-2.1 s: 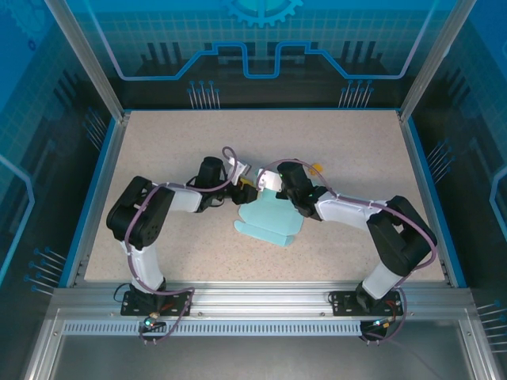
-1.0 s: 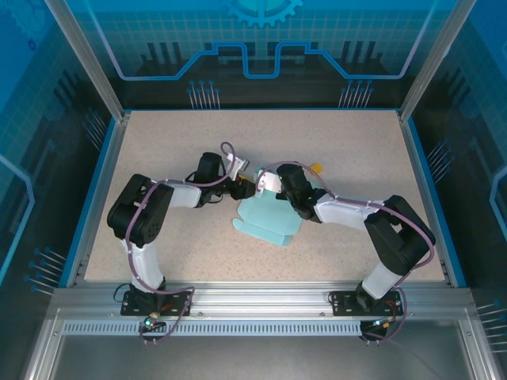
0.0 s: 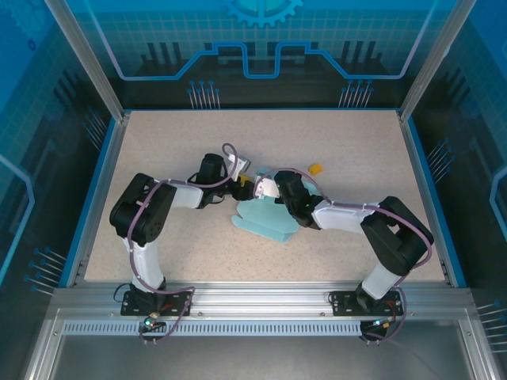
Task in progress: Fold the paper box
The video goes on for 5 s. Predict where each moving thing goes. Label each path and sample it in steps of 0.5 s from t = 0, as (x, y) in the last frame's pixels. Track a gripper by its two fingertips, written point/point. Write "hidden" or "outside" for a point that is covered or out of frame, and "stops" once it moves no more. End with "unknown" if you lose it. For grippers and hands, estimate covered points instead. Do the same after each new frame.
robot's left gripper: (251, 181)/(261, 188) (253, 180)/(262, 185) (254, 181)/(259, 184) (255, 179)/(258, 181) (254, 178)/(257, 180) (255, 175)/(257, 176) (249, 176)/(257, 179) (239, 178)/(255, 184) (238, 184)/(255, 191) (245, 186)/(256, 191) (249, 185)/(256, 187)

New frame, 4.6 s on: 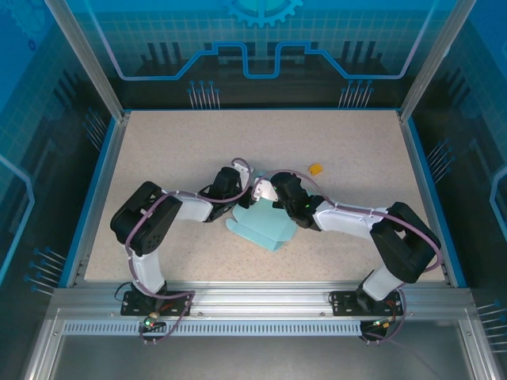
robot's left gripper: (247, 186)/(256, 190) (248, 184)/(256, 186) (249, 183)/(260, 187) (252, 184)/(262, 189) (253, 186)/(264, 192) (257, 187)/(265, 191) (261, 186)/(264, 188) (260, 185)/(263, 185) (259, 185)/(262, 186) (254, 184)/(263, 187) (250, 181)/(263, 187)

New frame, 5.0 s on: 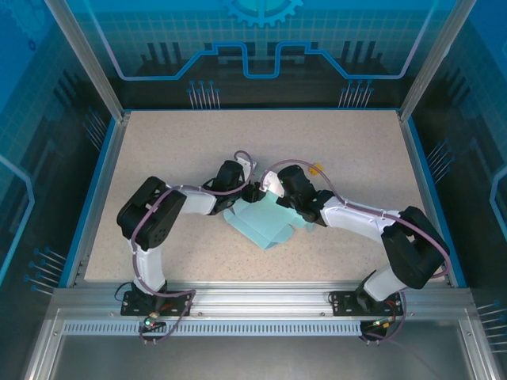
robot's left gripper: (250, 181)/(263, 187) (253, 180)/(265, 185) (255, 179)/(266, 183) (260, 180)/(265, 182) (259, 180)/(263, 181) (253, 179)/(263, 181) (250, 175)/(262, 181) (251, 180)/(262, 186) (256, 187)/(262, 190) (261, 188)/(263, 189) (260, 185)/(262, 186)

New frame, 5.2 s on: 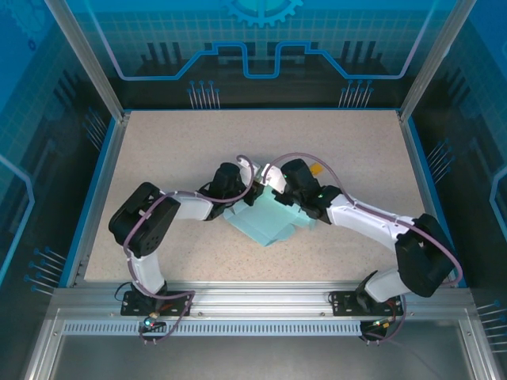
light blue paper box: (270, 209) (273, 216) (275, 221) (275, 220) (275, 219) (273, 215) (271, 210) (266, 204) (266, 200) (264, 197) (264, 196)
robot's left gripper: (262, 184)/(263, 185) (261, 191)/(262, 192) (264, 194)/(265, 195) (264, 195)/(266, 197) (264, 195)/(266, 197) (264, 196)/(266, 197) (256, 190)/(257, 190) (246, 183)/(248, 183) (245, 180)/(247, 181) stops
robot's right gripper: (277, 185)/(282, 176) (285, 171)/(295, 162) (276, 176)/(284, 173) (272, 183)/(280, 181) (270, 185)/(278, 182) (270, 185)/(278, 181) (291, 167)/(303, 163) (289, 183)/(304, 176) (288, 190)/(302, 184) (277, 184)/(290, 181) (281, 189)/(295, 187)

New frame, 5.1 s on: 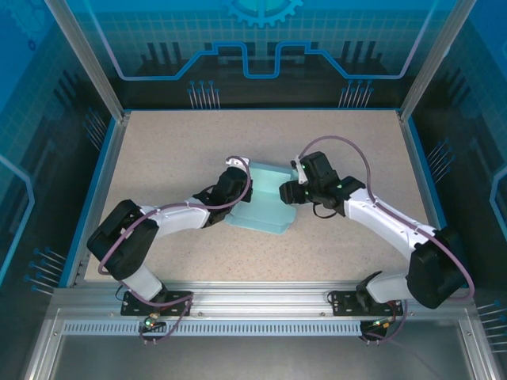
light blue paper box: (264, 196) (264, 196) (264, 196) (263, 196) (263, 196) (262, 197) (262, 196) (260, 193) (259, 187) stops
robot's left gripper: (243, 178)/(245, 178) (243, 177)/(245, 178) (244, 177)/(246, 177) (243, 177)/(245, 177) (244, 176)/(246, 176) (244, 176)/(246, 176) (243, 176)/(245, 177) (239, 174)/(241, 174) (234, 168)/(236, 169) stops
robot's right gripper: (284, 192)/(298, 189) (289, 201)/(304, 200) (288, 200)/(305, 200) (284, 197)/(300, 199) (282, 194)/(296, 195) (274, 193)/(286, 194) (275, 194)/(288, 194) (284, 191)/(299, 189) (310, 177)/(326, 175) (310, 185)/(321, 184) (301, 182)/(309, 181)

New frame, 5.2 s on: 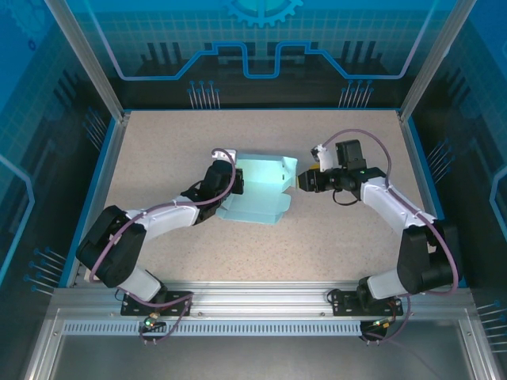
robot's right gripper: (298, 181)/(305, 180) (287, 183)/(294, 180) (282, 180)/(287, 177) (279, 177)/(285, 174) (277, 176)/(284, 173) (278, 174)/(283, 173) (283, 172)/(286, 171) (286, 169)/(289, 168) (288, 166)/(291, 165) (286, 172)/(292, 170) (288, 171)/(292, 170)

